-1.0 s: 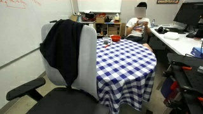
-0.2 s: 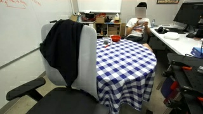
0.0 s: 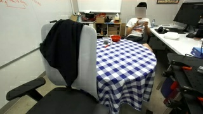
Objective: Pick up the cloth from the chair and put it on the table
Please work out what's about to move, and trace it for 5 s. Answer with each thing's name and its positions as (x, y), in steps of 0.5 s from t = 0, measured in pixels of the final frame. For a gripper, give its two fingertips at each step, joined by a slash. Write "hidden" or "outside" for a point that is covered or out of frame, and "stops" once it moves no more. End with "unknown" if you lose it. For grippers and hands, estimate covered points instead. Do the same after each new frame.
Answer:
black cloth: (63, 48) (63, 48) (63, 48) (63, 48) (63, 48) (63, 48) (63, 48) (63, 48) (63, 48) (66, 45) (77, 42)
gripper: outside outside outside outside (80, 8)/(66, 7) (78, 15)/(65, 14) (77, 18)/(64, 18) (73, 20)/(63, 21) (69, 22)/(66, 22) (75, 21)/(75, 21) (94, 18)/(94, 18)

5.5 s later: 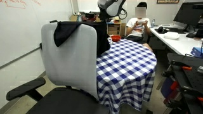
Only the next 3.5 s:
black cloth: (88, 39) (96, 38) (108, 58) stops
gripper: (105, 21)/(105, 21) (115, 19)/(115, 19) (125, 17)/(121, 18) (125, 13)/(115, 14) (107, 3)/(94, 1) outside outside outside

